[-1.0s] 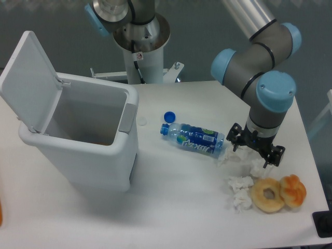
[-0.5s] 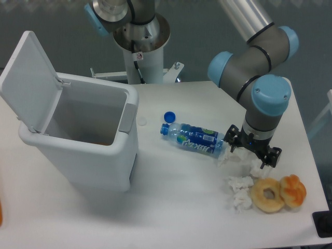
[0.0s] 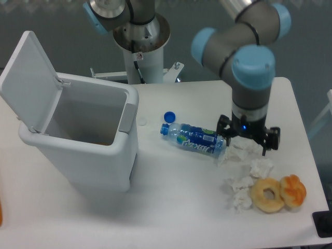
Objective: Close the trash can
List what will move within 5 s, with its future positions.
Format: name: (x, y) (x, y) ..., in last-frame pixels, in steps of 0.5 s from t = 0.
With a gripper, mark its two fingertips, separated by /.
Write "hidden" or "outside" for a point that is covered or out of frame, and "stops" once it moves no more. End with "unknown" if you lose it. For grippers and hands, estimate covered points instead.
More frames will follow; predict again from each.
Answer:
white trash can lid: (31, 83) (31, 83) (31, 83) (31, 83) (31, 83) (31, 83) (31, 84) (31, 85) (47, 92) (63, 99) (73, 105)
gripper: (264, 152)/(231, 144) (241, 130)/(202, 129) (173, 90)/(128, 92) (116, 76)/(66, 71) (75, 55)/(22, 43) (42, 58)/outside (45, 67)/outside (55, 73)/(9, 63) (93, 81)/(47, 76) (124, 85)/(81, 82) (149, 102)/(109, 101)

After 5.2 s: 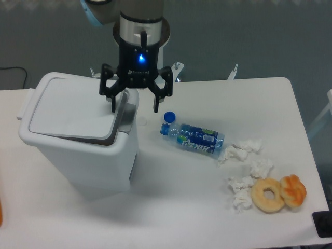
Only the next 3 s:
gripper: (154, 111)/(116, 111) (155, 117)/(117, 117) (155, 121)/(118, 121) (155, 123)/(119, 123) (154, 120)/(117, 120) (192, 122)/(155, 124) (239, 139)/(203, 138)

